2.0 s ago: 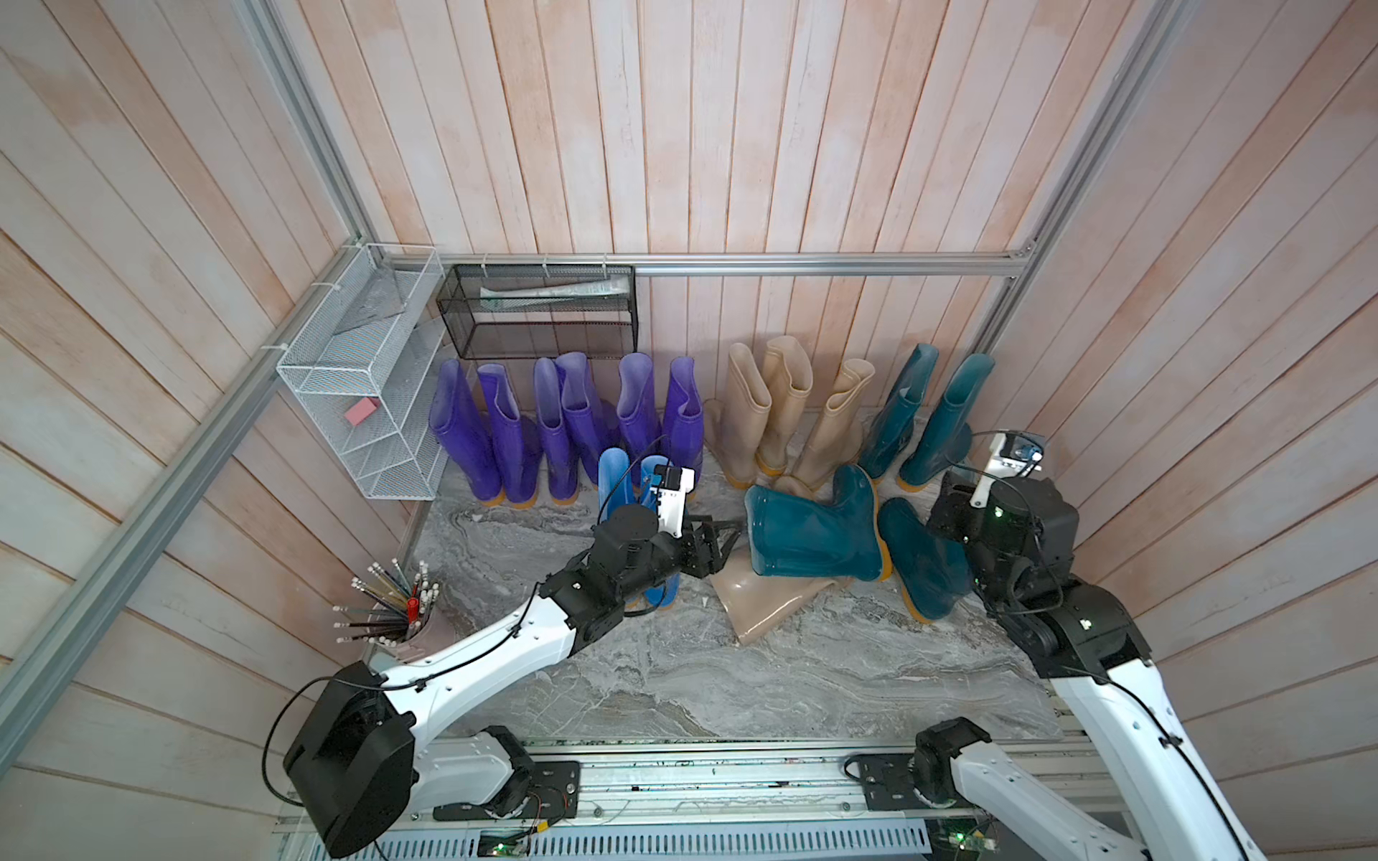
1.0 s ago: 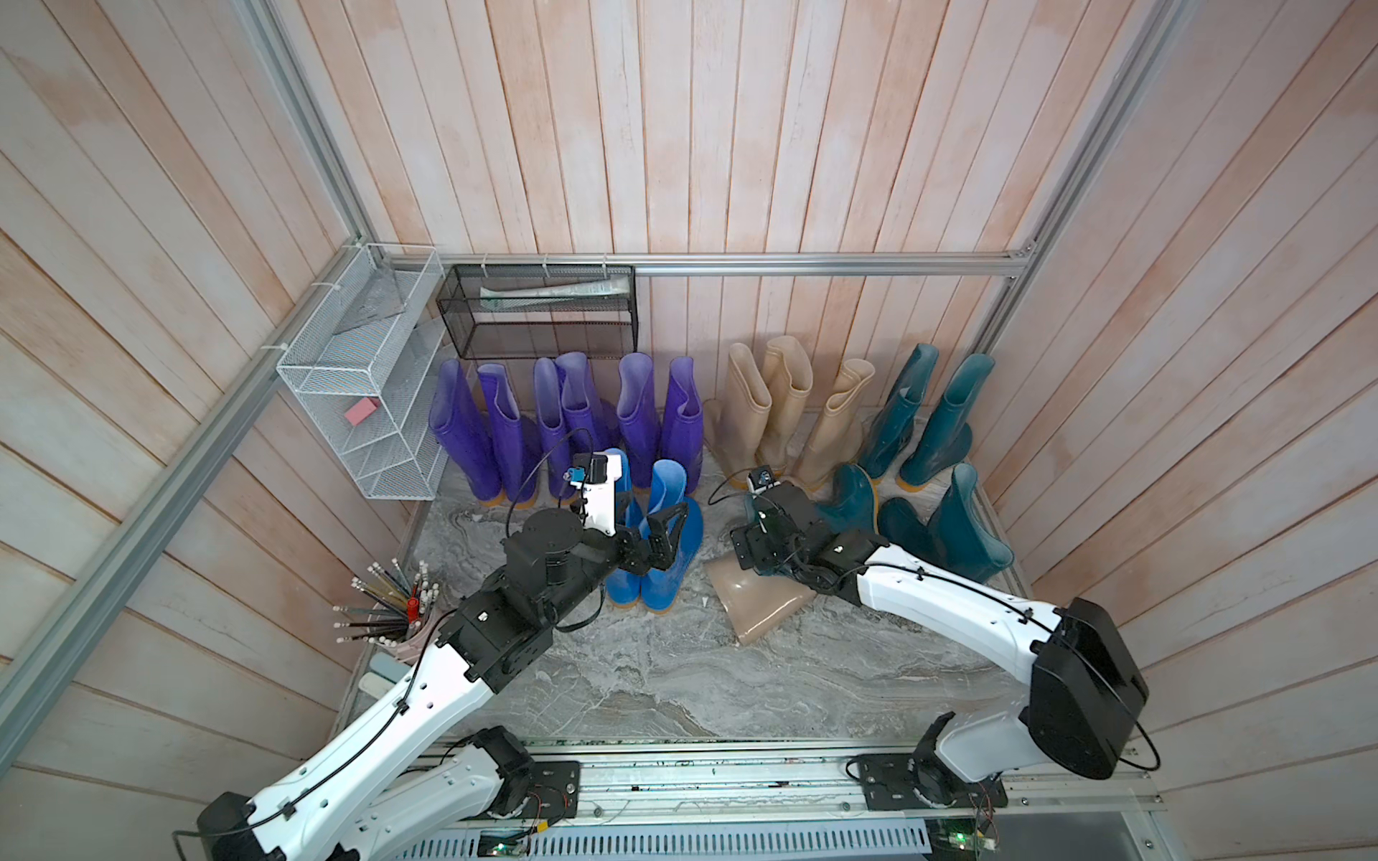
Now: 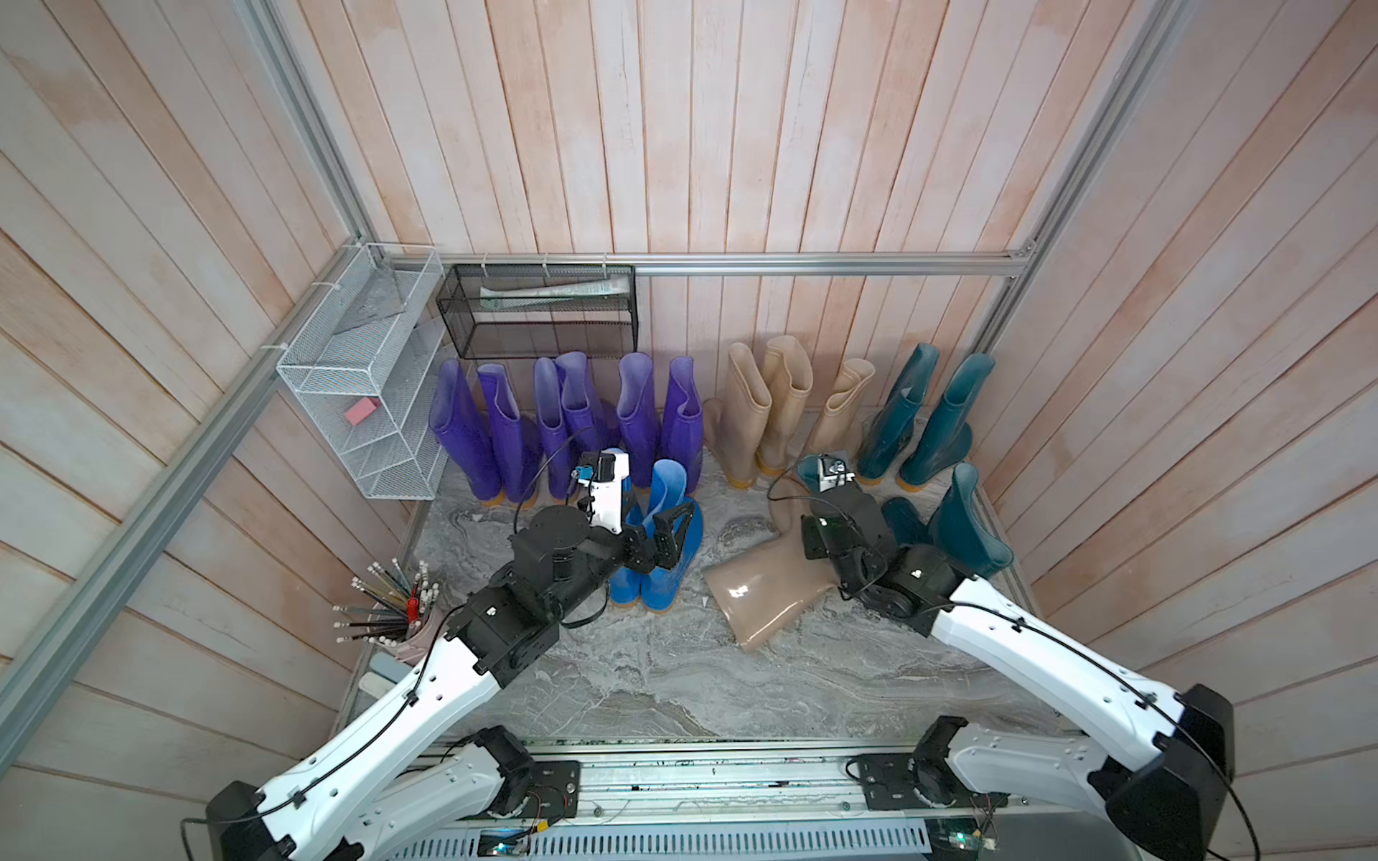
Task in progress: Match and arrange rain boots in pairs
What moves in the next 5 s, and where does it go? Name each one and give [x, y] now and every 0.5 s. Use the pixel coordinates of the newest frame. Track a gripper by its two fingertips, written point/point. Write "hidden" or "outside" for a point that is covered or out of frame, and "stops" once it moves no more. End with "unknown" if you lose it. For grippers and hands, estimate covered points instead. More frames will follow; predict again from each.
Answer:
large teal rain boot: [840, 514] [854, 523] [871, 536] [885, 550] [894, 555] [901, 558] [916, 557] stops
robot's left gripper: [639, 494]/[692, 508] [684, 507]/[726, 526] [707, 509]/[740, 529] [710, 511]/[743, 530] [712, 512]/[745, 531] [714, 512]/[750, 532] [661, 471]/[714, 493] [522, 470]/[581, 463] [536, 492]/[588, 483] [542, 496]/[592, 487] [549, 494]/[595, 486]
robot's right gripper: [825, 503]/[827, 503] [867, 502]/[869, 502] [890, 513]/[893, 513] [922, 530]/[925, 531] [940, 524]/[942, 525] [939, 525]/[947, 529] [898, 462]/[931, 468] [725, 552]/[768, 535] [680, 619]/[723, 597] [700, 615]/[733, 605] [735, 599]/[736, 598]

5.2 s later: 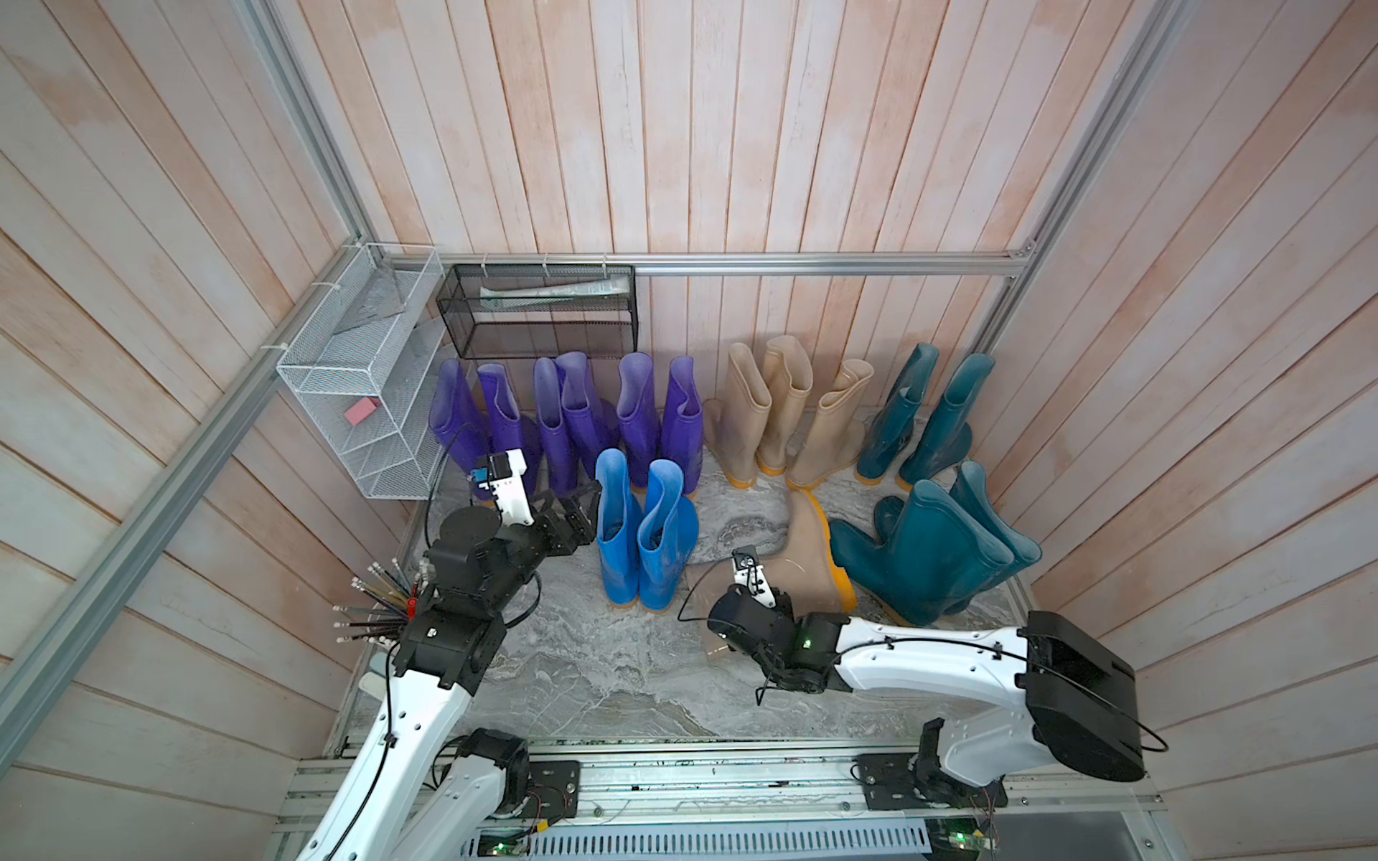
beige rain boot with paper stuffing: [777, 581] [777, 581] [784, 577] [786, 576] [783, 576] [782, 572] [788, 566] [791, 563] [785, 562] [769, 563] [751, 566]
robot's left gripper: [554, 492]/[599, 485] [561, 490]/[603, 484] [563, 491]/[605, 485] [568, 491]/[605, 487] [638, 470]/[673, 482] [617, 486]/[661, 496] [603, 501]/[647, 507] [600, 494]/[644, 499] [599, 494]/[643, 499] [619, 489]/[657, 497] [636, 490]/[671, 502]
robot's right gripper: [731, 598]/[756, 592] [680, 647]/[727, 621] [727, 635]/[738, 629] [755, 599]/[756, 599] [807, 528]/[807, 528] [711, 614]/[756, 591] [703, 607]/[750, 584] [747, 586]/[754, 583] [763, 565]/[764, 564] [790, 536]/[792, 536] [762, 551]/[764, 551]

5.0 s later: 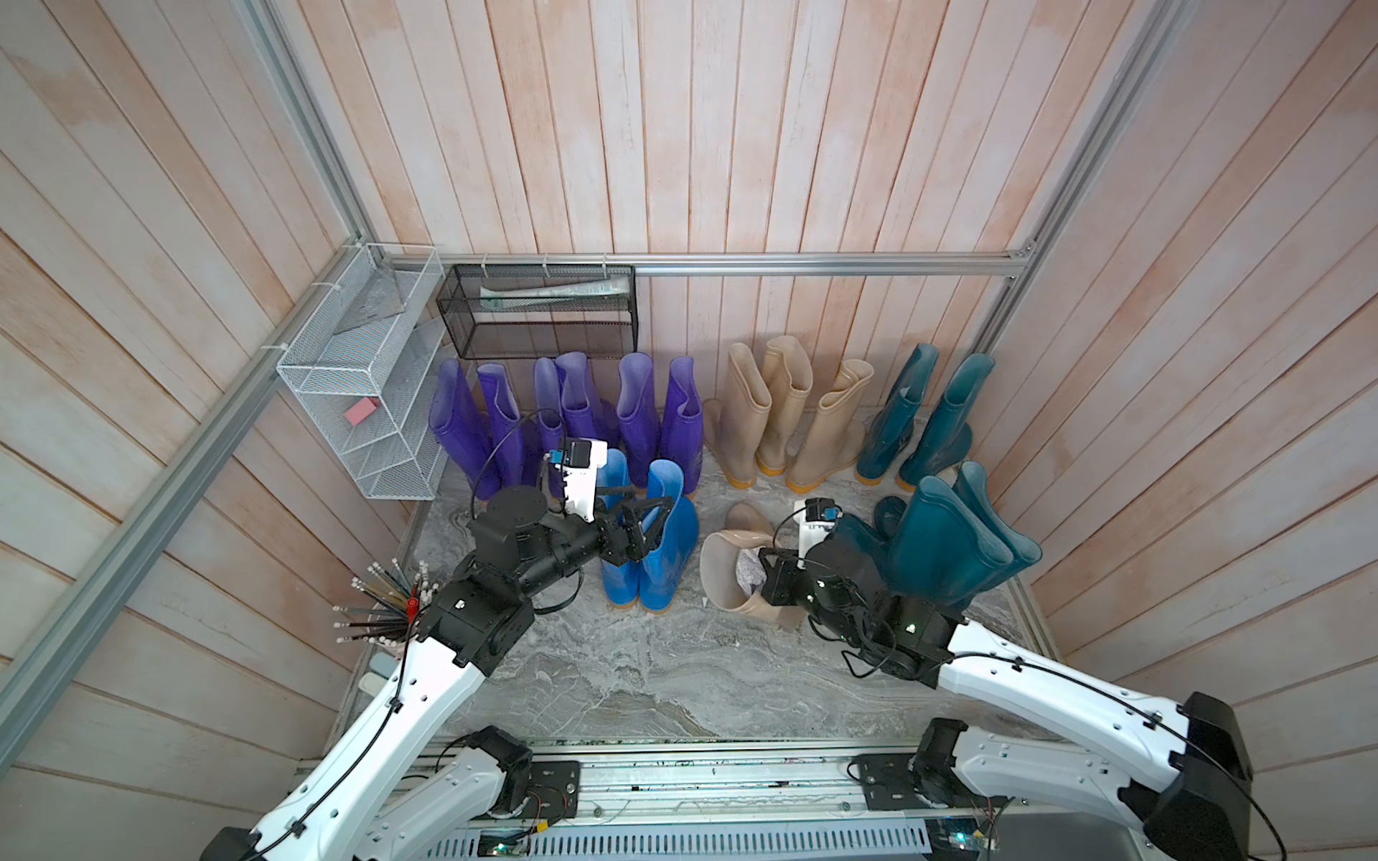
beige rain boot with paper stuffing: [751, 566] [734, 544] [728, 536] [729, 536] [734, 536] [740, 537] [745, 539] [744, 541] [749, 547] [749, 557] [734, 549]
robot's left gripper: [636, 490]/[671, 502] [636, 491]/[674, 505] [663, 499]/[701, 517] [707, 513]/[739, 523] [722, 513]/[743, 520] [738, 519]/[739, 519] [736, 527]/[737, 527] [743, 537]/[743, 538] [740, 535]/[741, 536] [726, 528]/[726, 529] [704, 515]/[705, 516]
robot's right gripper: [762, 551]/[764, 551] [746, 520]/[757, 525] [739, 510]/[751, 514] [739, 512]/[752, 515] [744, 511]/[756, 513] [785, 499]/[801, 501] [820, 475]/[848, 478] [760, 497]/[778, 494] [780, 506]/[781, 506] [764, 500]/[765, 500] [754, 493]/[766, 492]

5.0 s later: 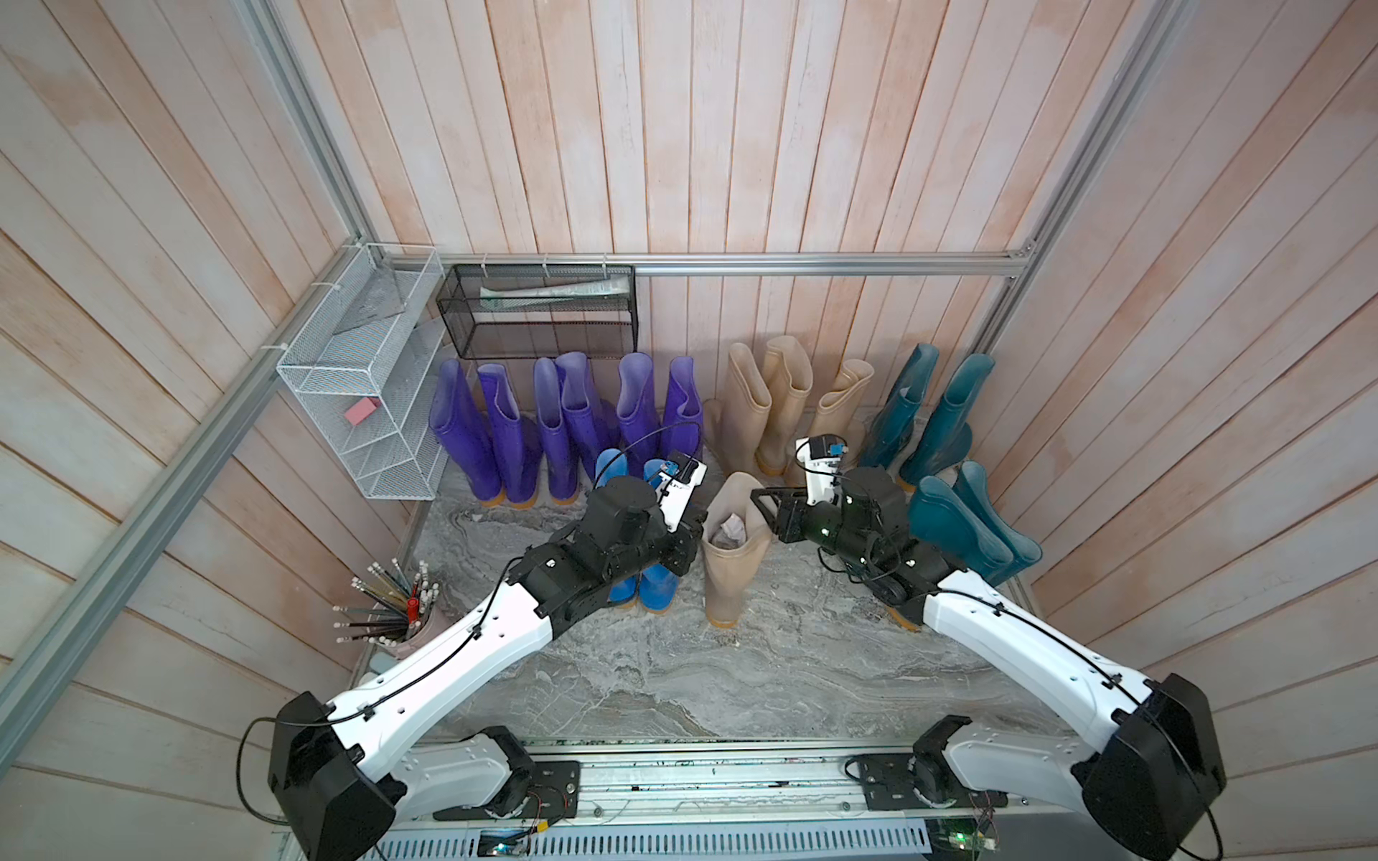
beige rain boot: [829, 428] [829, 428] [829, 428] [828, 432] [819, 455] [790, 506] [800, 530] [810, 553] [810, 553] [797, 548] [787, 547]
robot's left gripper: [704, 515]/[705, 516] [684, 491]/[721, 515] [597, 459]/[657, 478] [587, 456]/[647, 469] [591, 456]/[647, 469] [594, 458]/[649, 470] [606, 459]/[655, 472] [674, 441]/[719, 463] [658, 467]/[705, 489] [633, 453]/[682, 472] [633, 453]/[682, 472]
robot's right gripper: [754, 493]/[766, 492] [824, 417]/[860, 419] [815, 414]/[857, 416] [831, 424]/[833, 424] [830, 442]/[831, 442] [798, 498]/[799, 498] [817, 557]/[825, 554] [832, 504]/[868, 498] [817, 506]/[831, 505] [798, 498]/[800, 498] [783, 496]/[785, 496]

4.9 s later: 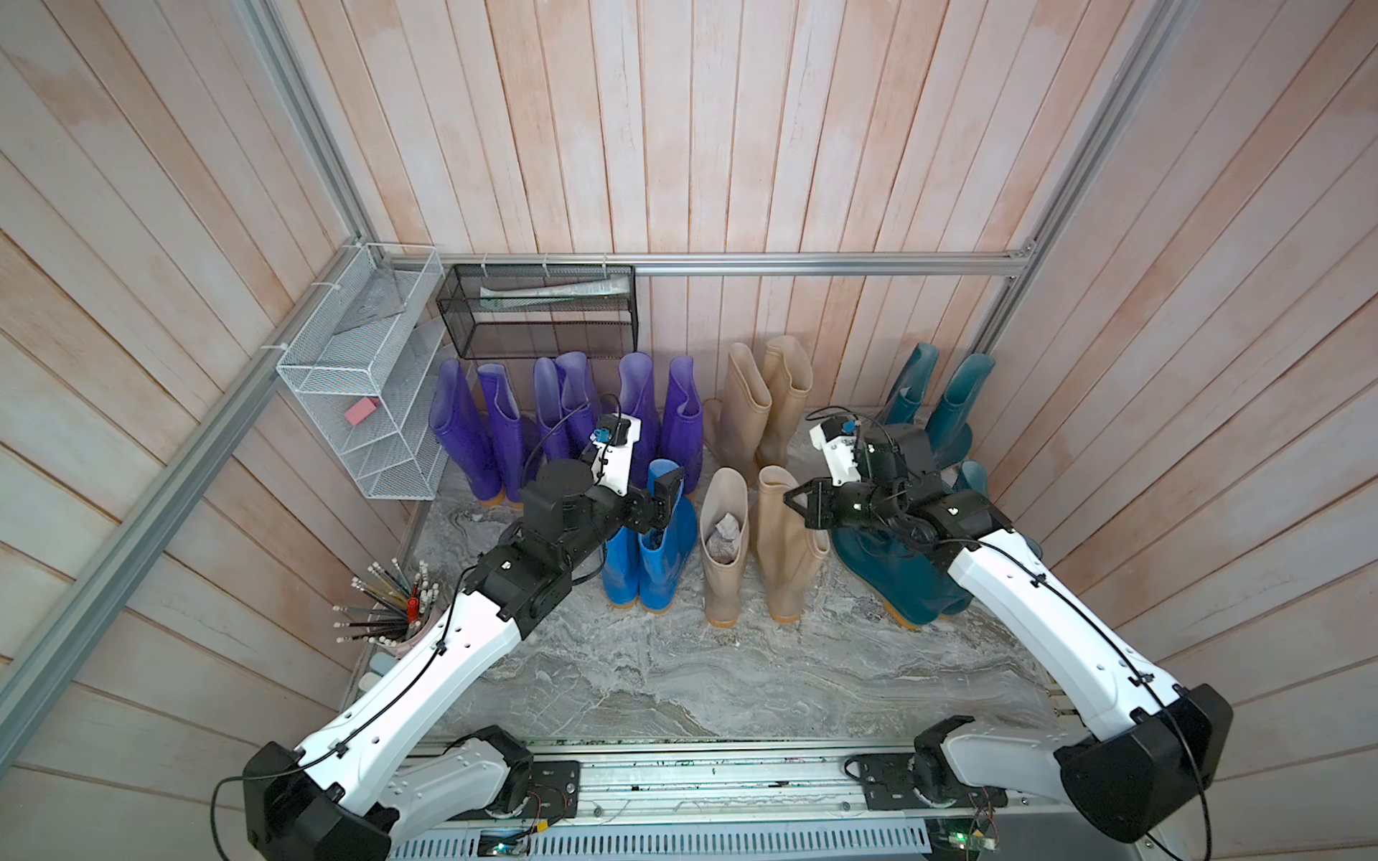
robot's left gripper: [633, 453]/[682, 472] [632, 453]/[681, 472] [632, 453]/[681, 472] [631, 453]/[680, 472] [626, 454]/[677, 473] [620, 443]/[671, 458] [620, 441]/[668, 452] [622, 440]/[671, 453] [642, 428]/[692, 445] [643, 436]/[692, 455] [641, 440]/[689, 459]
robot's right gripper: [786, 497]/[787, 497] [782, 503]/[783, 503] [788, 504]/[795, 505] [825, 452]/[853, 452] [793, 413]/[833, 411] [789, 402]/[790, 402] [780, 411]/[781, 411] [773, 418]/[788, 419] [902, 347]/[949, 357] [953, 355]/[1004, 370] [929, 366]/[974, 378]

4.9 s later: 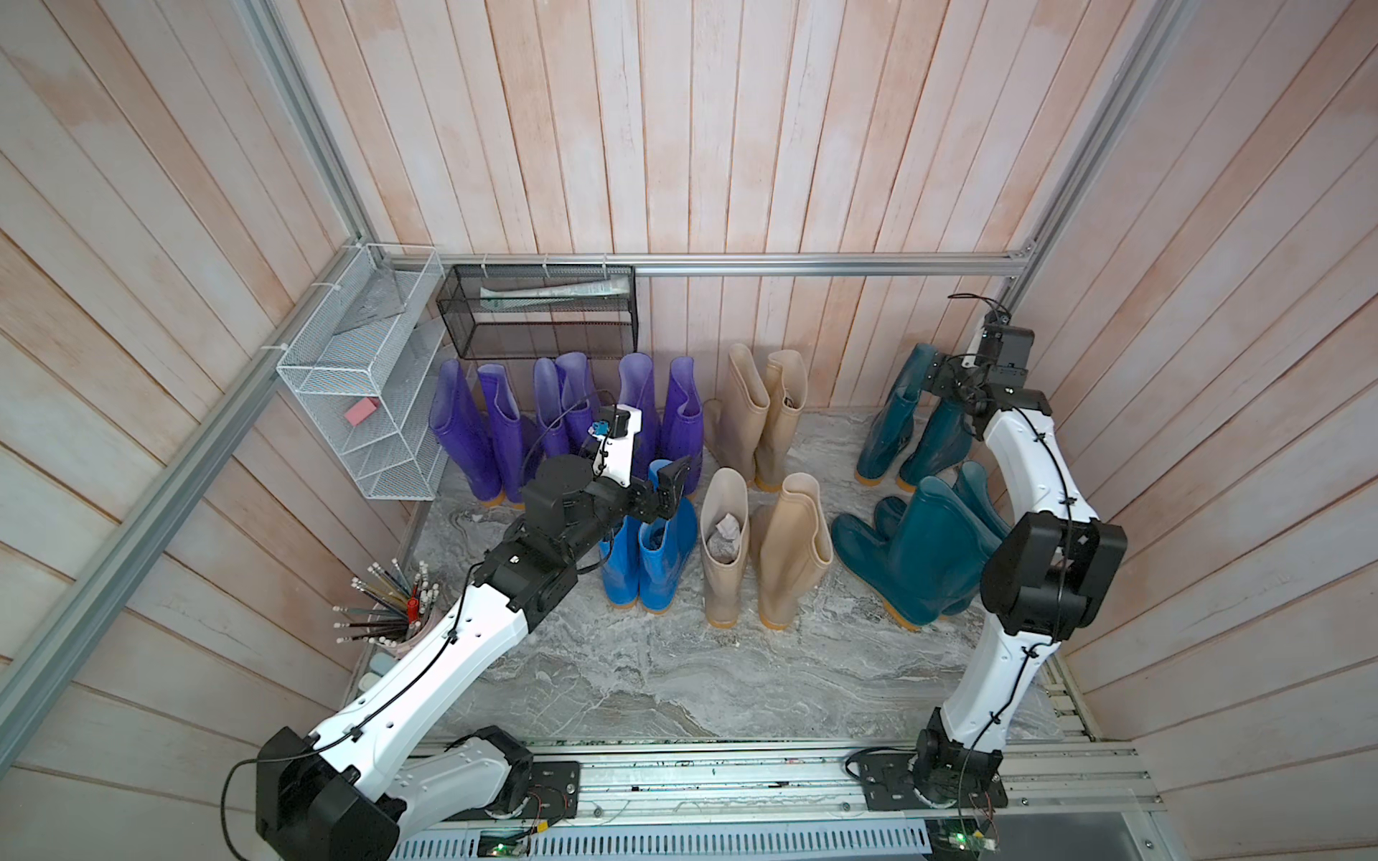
teal rain boot: [896, 415] [897, 416] [896, 417] [874, 415] [859, 413] [860, 414] [861, 415] [854, 417] [837, 422] [831, 416] [827, 411]
teal rain boot: [945, 424] [945, 424] [937, 427] [906, 429] [889, 433] [887, 434] [886, 434] [883, 436] [878, 440] [868, 433] [860, 426]
robot's right gripper: [930, 367]/[975, 379] [928, 358]/[970, 371] [943, 368]/[944, 369] [900, 359]/[901, 360] [877, 371]/[877, 371] [886, 357]/[915, 365] [880, 361]/[905, 372] [886, 367]/[887, 368] [867, 382]/[869, 381] [869, 375]/[870, 376] [846, 366]/[848, 366]

